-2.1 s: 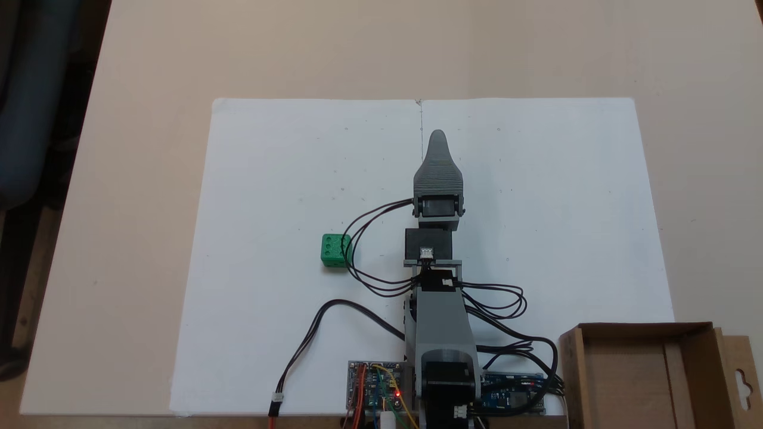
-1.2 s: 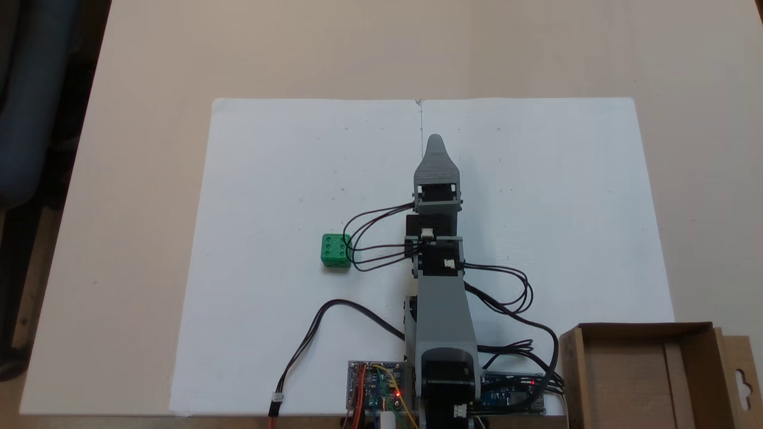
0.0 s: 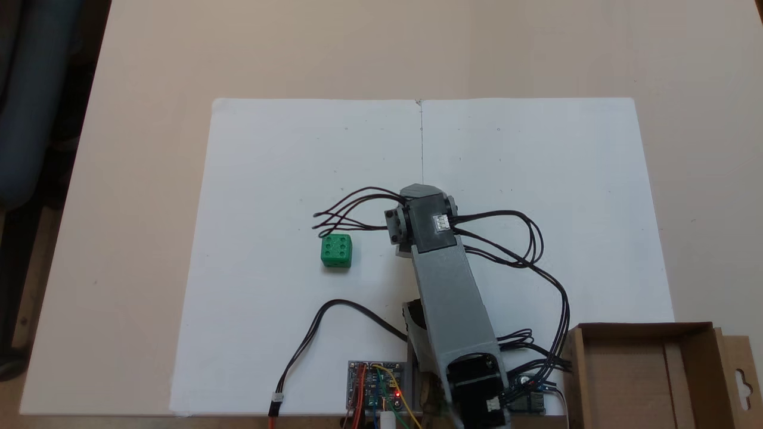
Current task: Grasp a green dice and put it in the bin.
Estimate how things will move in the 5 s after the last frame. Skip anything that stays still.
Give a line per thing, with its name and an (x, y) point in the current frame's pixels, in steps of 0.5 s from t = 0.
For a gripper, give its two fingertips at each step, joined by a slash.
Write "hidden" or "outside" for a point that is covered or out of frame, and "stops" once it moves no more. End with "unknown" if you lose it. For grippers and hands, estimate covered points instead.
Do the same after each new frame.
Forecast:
gripper: (407, 177)/(403, 221) (367, 184)/(363, 229) (349, 190)/(346, 234) (337, 187)/(333, 231) (326, 193)/(325, 235) (318, 204)/(320, 245) (322, 201)/(317, 241) (325, 206)/(319, 245) (326, 213)/(321, 252) stops

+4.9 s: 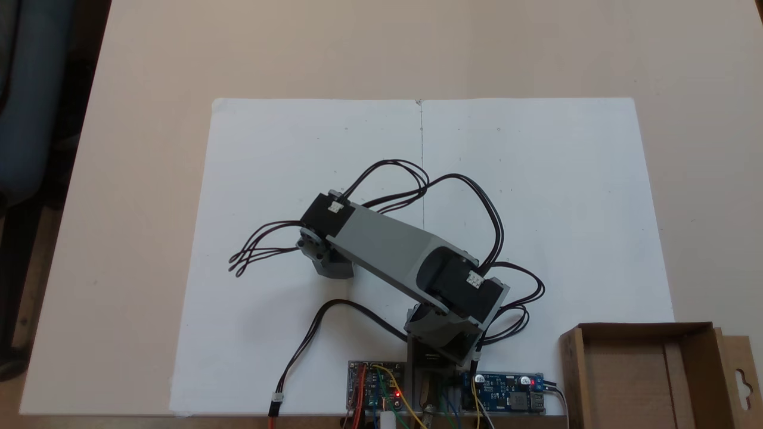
gripper: (325, 220)/(321, 258) (321, 219)/(317, 257) (323, 221)/(320, 259) (323, 220)/(318, 257) (326, 226)/(322, 262) (325, 241)/(323, 261) (340, 209)/(333, 228) (379, 153)/(372, 172) (511, 133)/(497, 151) (644, 246)/(619, 256) (674, 346)/(646, 350)

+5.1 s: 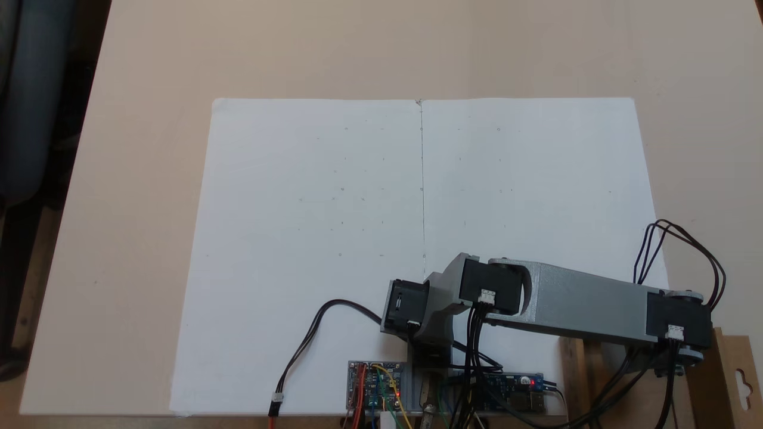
gripper: (676, 349)/(648, 352) (734, 312)/(678, 328) (702, 124)/(663, 164) (503, 1)/(495, 52) (428, 22)/(431, 65) (428, 13)/(431, 48) (425, 59)/(427, 82) (427, 82)/(429, 94) (426, 106)/(427, 117) (429, 122)/(431, 131) (429, 122)/(431, 131)

